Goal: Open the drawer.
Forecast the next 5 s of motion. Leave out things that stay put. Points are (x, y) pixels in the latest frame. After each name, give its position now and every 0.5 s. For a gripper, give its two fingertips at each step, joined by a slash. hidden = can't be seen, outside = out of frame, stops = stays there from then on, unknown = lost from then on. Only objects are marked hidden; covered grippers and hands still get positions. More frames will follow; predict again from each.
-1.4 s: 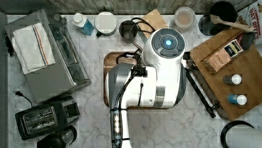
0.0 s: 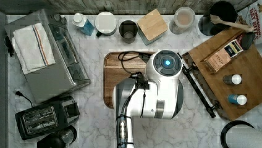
wooden drawer with black handle: (219, 75) (219, 75) (219, 75) (219, 75) (219, 75) (219, 75) (219, 75) (219, 75) (219, 75) (217, 77) (214, 79)
robot gripper: (152, 74)/(169, 76) (166, 86)/(182, 89) (180, 98)/(195, 103) (188, 104)/(202, 108) (192, 106)/(207, 108) (195, 107)/(210, 109) (198, 107)/(212, 110) (197, 102)/(210, 105) (197, 101)/(209, 104) (195, 99)/(206, 101) (190, 96)/(201, 98)

